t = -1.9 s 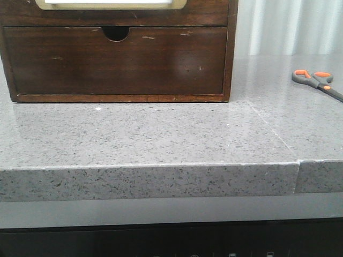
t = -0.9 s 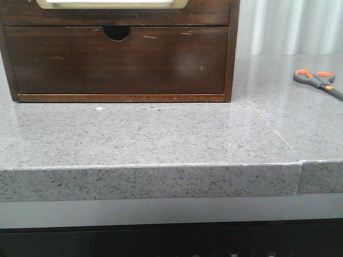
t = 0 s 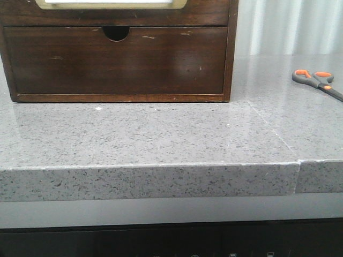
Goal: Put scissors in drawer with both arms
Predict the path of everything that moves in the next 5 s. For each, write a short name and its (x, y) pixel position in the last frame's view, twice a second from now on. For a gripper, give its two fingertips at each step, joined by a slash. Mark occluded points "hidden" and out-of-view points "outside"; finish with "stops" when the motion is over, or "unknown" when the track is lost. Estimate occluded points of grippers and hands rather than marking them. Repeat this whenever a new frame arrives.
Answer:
wooden drawer with white handle: (115, 13) (115, 13) (115, 13) (115, 13) (115, 13) (115, 13) (115, 13) (122, 15) (125, 18) (128, 21) (128, 21)
left gripper: outside outside outside outside (54, 36)/(51, 0) (72, 28)/(68, 0) (76, 15)/(74, 0) (41, 14)/(40, 0) outside outside outside

